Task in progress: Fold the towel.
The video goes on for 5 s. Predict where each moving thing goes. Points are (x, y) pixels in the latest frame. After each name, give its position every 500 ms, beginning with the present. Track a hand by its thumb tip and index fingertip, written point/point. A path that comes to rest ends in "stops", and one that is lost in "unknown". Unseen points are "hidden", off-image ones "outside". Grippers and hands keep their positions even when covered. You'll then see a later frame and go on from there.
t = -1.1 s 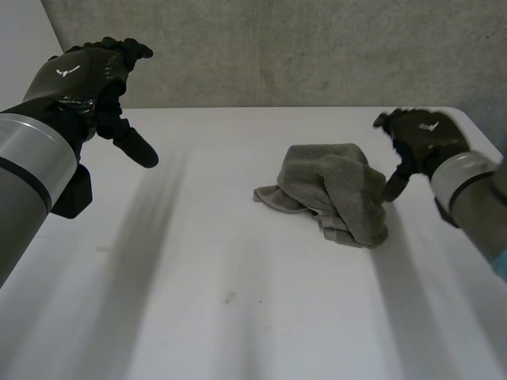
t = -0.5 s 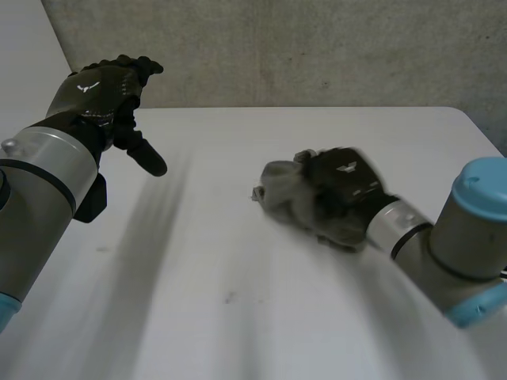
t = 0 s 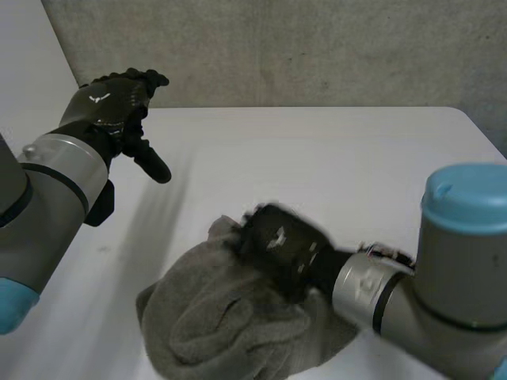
gray towel: (234, 303) (239, 303) (239, 303) (250, 78) (256, 136) (261, 193) (260, 227) (250, 226) (265, 249) (282, 74) (255, 215)
left hand: (165, 178)/(166, 82) (216, 271)/(241, 192) (237, 306)/(259, 272) (141, 101)/(142, 64) (173, 165)/(186, 120) (206, 229)/(230, 177) (195, 256)/(221, 204) (121, 226)/(133, 189) (67, 218)/(82, 176) (95, 40)/(97, 20) (112, 282)/(115, 250)
right hand: (272, 289)/(231, 246) (351, 292)/(318, 228) (348, 313)/(329, 287) (374, 88)/(367, 55) (376, 152)/(367, 123) (378, 217)/(367, 190) (383, 250)/(369, 226) (391, 237)/(375, 214) (455, 169)/(441, 146) (459, 6)/(447, 0) (385, 262)/(372, 241)

